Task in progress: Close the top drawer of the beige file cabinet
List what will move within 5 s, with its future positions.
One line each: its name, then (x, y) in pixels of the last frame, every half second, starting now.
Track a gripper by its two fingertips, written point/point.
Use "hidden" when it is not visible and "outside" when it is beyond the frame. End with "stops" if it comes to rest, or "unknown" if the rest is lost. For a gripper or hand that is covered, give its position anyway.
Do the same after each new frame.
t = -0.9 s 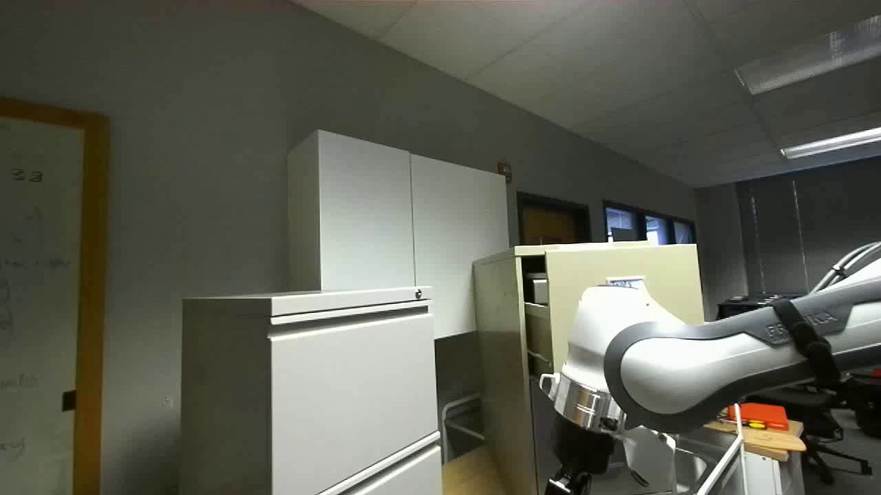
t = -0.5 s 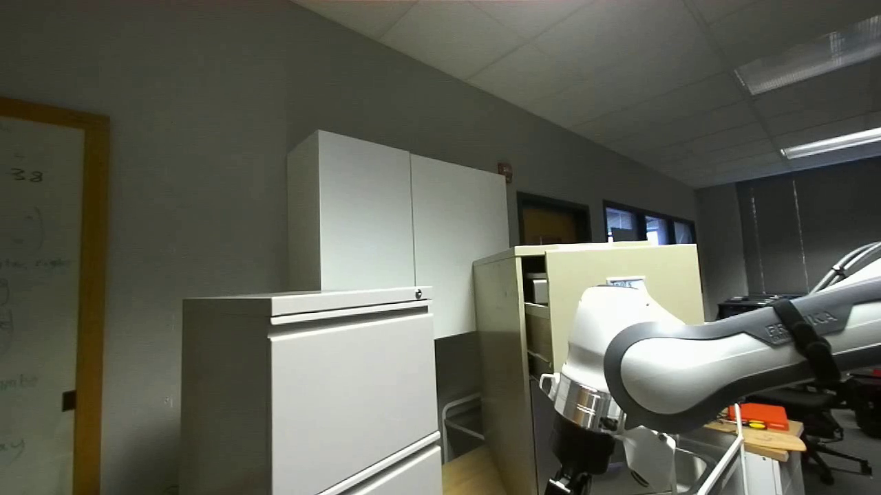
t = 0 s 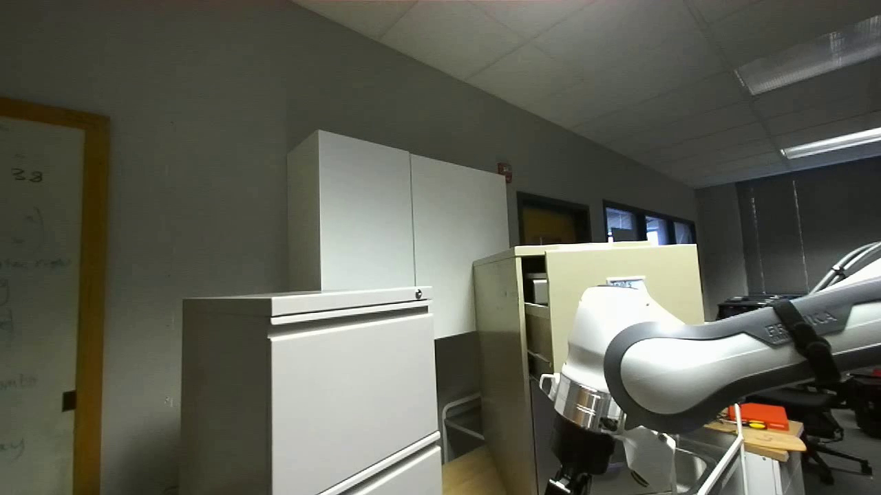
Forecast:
beige file cabinet drawer: (617, 319) (617, 319) (617, 319) (617, 319) (617, 319) (617, 319) (614, 319) (610, 318) (605, 318) (600, 317) (596, 315)
gripper: outside outside (544, 443)/(524, 453) (558, 386)/(556, 386) (600, 332)/(600, 332) (600, 311)/(600, 311) (572, 306)/(572, 306) (564, 299)/(564, 299) (555, 298)/(555, 298) (548, 298)/(547, 298) (538, 300)/(538, 301)

